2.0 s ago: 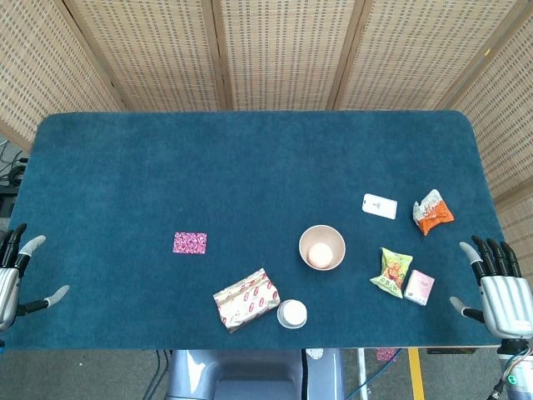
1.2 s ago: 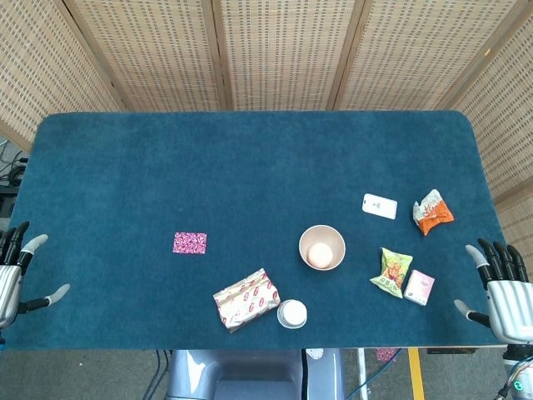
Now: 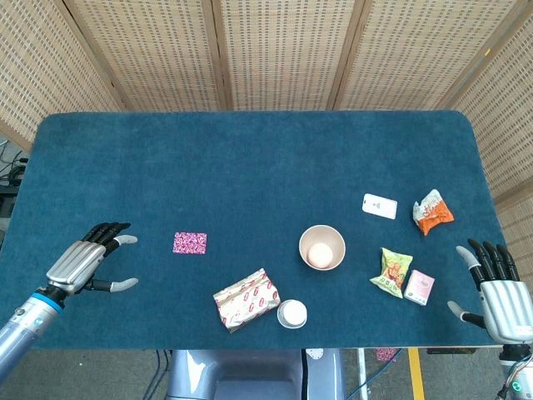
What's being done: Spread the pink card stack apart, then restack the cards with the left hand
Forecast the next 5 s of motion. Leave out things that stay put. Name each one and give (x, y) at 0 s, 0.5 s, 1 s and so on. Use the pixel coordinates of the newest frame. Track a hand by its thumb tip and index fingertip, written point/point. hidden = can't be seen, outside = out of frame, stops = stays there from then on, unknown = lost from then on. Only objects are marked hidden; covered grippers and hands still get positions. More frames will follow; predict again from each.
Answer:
pink patterned card: (190, 243) (190, 243) (190, 243) (190, 243) (190, 243) (190, 244) (191, 254) (195, 273) stops
left hand: (137, 280)/(137, 239) (165, 283)/(170, 242) (187, 279)/(193, 245) (201, 279)/(205, 249) (205, 280)/(208, 253) (205, 288)/(208, 260) (205, 303)/(209, 274) (206, 324)/(212, 292) (203, 295)/(208, 262) (210, 286)/(212, 258) (202, 288)/(203, 260)
right hand: (448, 302)/(456, 247) (447, 304)/(455, 248) (447, 306)/(456, 250) (449, 308)/(457, 252) (452, 309)/(461, 253) stops

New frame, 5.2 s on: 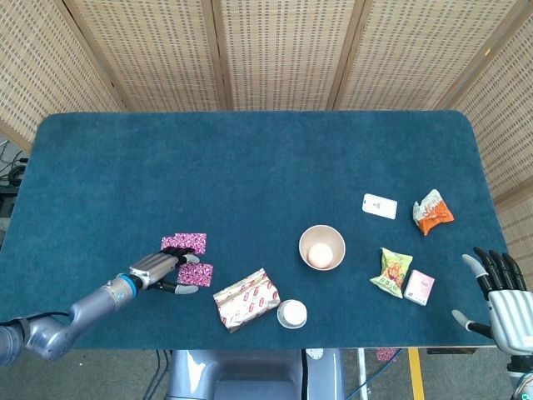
pink patterned card: (177, 248) (165, 254) (152, 259) (145, 261) stops
left hand: (198, 288)/(199, 261) (185, 296)/(187, 267) (172, 301)/(174, 271) (162, 290)/(168, 253) (164, 262)/(176, 224) (172, 253)/(182, 222) (176, 252)/(184, 223) (180, 253)/(186, 225) (183, 257)/(188, 231) stops

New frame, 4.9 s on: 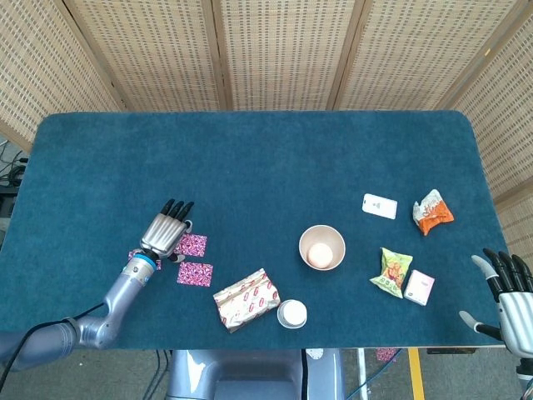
pink patterned card: (190, 244) (190, 244) (190, 244) (190, 244) (190, 244) (191, 245) (191, 245) (193, 258) (195, 269) (196, 273) (197, 273)
left hand: (184, 257)/(189, 232) (187, 257)/(191, 232) (187, 257)/(192, 233) (188, 257)/(192, 233) (188, 257)/(192, 233) (190, 257)/(192, 234) (189, 256)/(190, 234) (190, 269)/(192, 246) (191, 281)/(194, 258) (191, 285)/(196, 259) (182, 282)/(192, 248)

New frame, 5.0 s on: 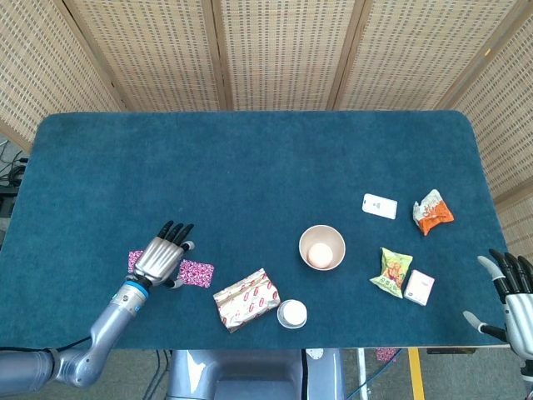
pink patterned card: (145, 261) (145, 261) (145, 261) (145, 261) (145, 261) (145, 261) (145, 261) (145, 261) (148, 259) (166, 257) (187, 265)
left hand: (182, 282)/(192, 248) (157, 275)/(162, 245) (152, 273)/(154, 248) (153, 272)/(154, 248) (153, 273)/(153, 249) (153, 273)/(153, 249) (153, 273)/(153, 249) (153, 273)/(154, 250) (155, 271)/(158, 248) (173, 270)/(178, 247) (191, 279)/(198, 255)

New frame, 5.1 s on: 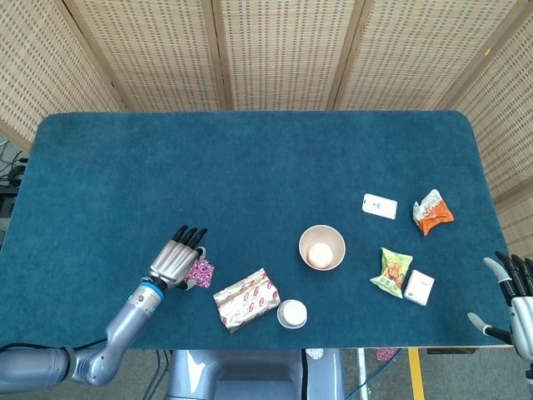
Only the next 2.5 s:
left hand: (195, 281)/(202, 258) (198, 285)/(204, 262) (194, 282)/(210, 243) (152, 260)/(155, 215) (96, 280)/(89, 233) (84, 285)/(75, 238)

